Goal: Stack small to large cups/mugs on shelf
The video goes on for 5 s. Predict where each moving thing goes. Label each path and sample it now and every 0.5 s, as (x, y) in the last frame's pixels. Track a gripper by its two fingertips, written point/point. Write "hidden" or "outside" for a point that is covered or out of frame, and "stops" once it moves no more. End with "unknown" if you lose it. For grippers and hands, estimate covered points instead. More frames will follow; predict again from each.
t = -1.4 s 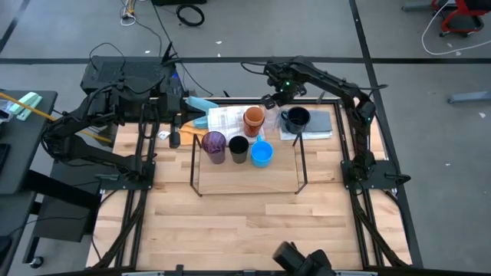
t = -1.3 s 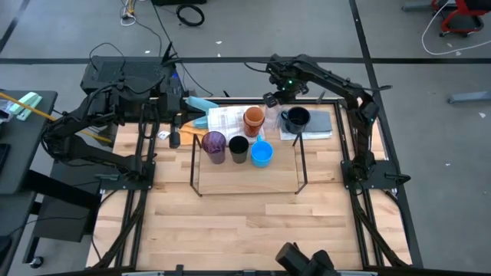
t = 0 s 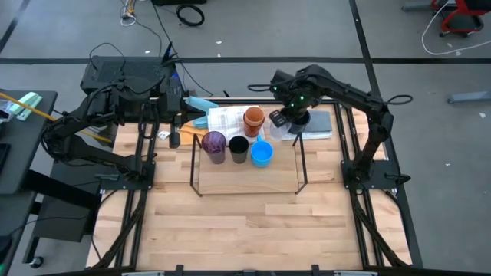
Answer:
clear plastic cup: (278, 132) (275, 135) (278, 140) (283, 148) (282, 150) (282, 151) (282, 151) stops
robot's right gripper: (288, 121)/(288, 121) (285, 126)/(286, 126) (289, 129)/(289, 129) (293, 139)/(293, 139) (291, 141)/(292, 141) (291, 143)/(291, 142) (290, 144)/(291, 144) (291, 147)/(291, 147) stops

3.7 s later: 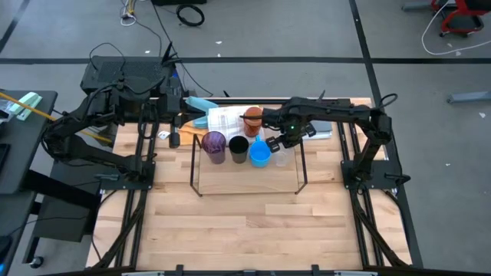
robot's left gripper: (206, 113)/(206, 115) (206, 113)/(206, 114) (206, 113)/(206, 115) (206, 113)/(206, 115) (206, 113)/(206, 115) (205, 114)/(205, 115) (210, 108)/(210, 110) (224, 104)/(225, 107) (229, 105)/(229, 106) (243, 99)/(243, 101) (253, 94)/(255, 100)
robot's right gripper: (289, 148)/(289, 148) (288, 148)/(289, 148) (289, 147)/(290, 146) (287, 148)/(290, 147) (289, 145)/(292, 143) (285, 127)/(288, 126) (294, 137)/(295, 135) (298, 154)/(299, 150) (298, 151)/(298, 148) stops

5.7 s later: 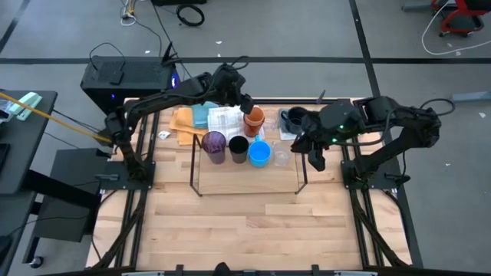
robot's left gripper: (248, 98)/(255, 102) (249, 100)/(255, 106) (256, 103)/(262, 109) (254, 86)/(259, 92) (243, 105)/(247, 113) (240, 100)/(247, 105) (246, 107)/(252, 111) stops

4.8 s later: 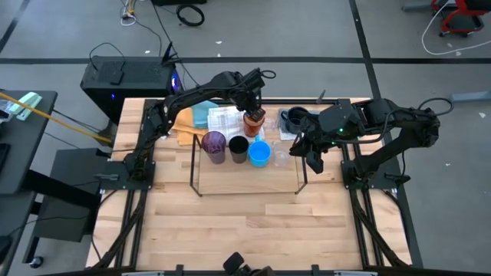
opaque orange cup: (254, 119) (254, 119) (254, 119) (254, 117) (253, 114) (250, 113) (250, 110) (251, 107) (254, 104) (247, 125) (233, 157)
robot's left gripper: (249, 108)/(254, 113) (251, 109)/(252, 110) (251, 108)/(251, 109) (250, 109)/(250, 109) (252, 102)/(252, 102) (247, 103)/(247, 103) (245, 97)/(246, 97) (247, 95)/(247, 95) (251, 89)/(251, 89) (225, 116)/(225, 116) (225, 148)/(225, 148)

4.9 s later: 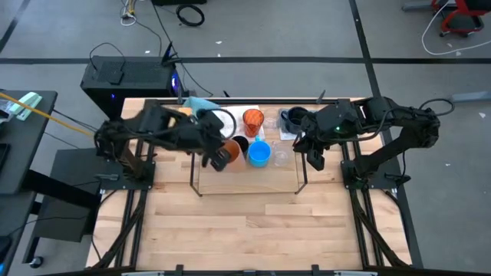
opaque orange cup: (234, 156) (230, 163) (222, 170) (209, 171) (220, 172) (218, 171) (216, 172) stops
robot's left gripper: (223, 143)/(223, 143) (233, 168)/(233, 168) (209, 159)/(209, 159) (200, 164)/(200, 164) (211, 166)/(211, 166) (205, 167)/(206, 167) (206, 169)/(206, 169) stops

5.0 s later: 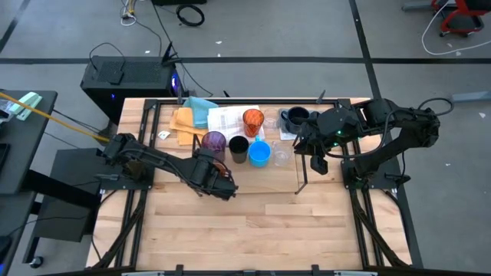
robot's left gripper: (203, 168)/(209, 169) (210, 161)/(219, 164) (228, 121)/(236, 125) (243, 88)/(249, 89) (251, 103)/(254, 105) (250, 102)/(253, 103) (250, 108)/(251, 108) (246, 104)/(250, 107) (240, 104)/(249, 108) (242, 111)/(250, 115) (243, 114)/(250, 118)
robot's right gripper: (294, 153)/(295, 149) (294, 153)/(295, 149) (290, 152)/(290, 148) (288, 151)/(288, 147) (289, 154)/(289, 150) (289, 155)/(289, 151) (288, 156)/(288, 152) (285, 162)/(285, 158) stops

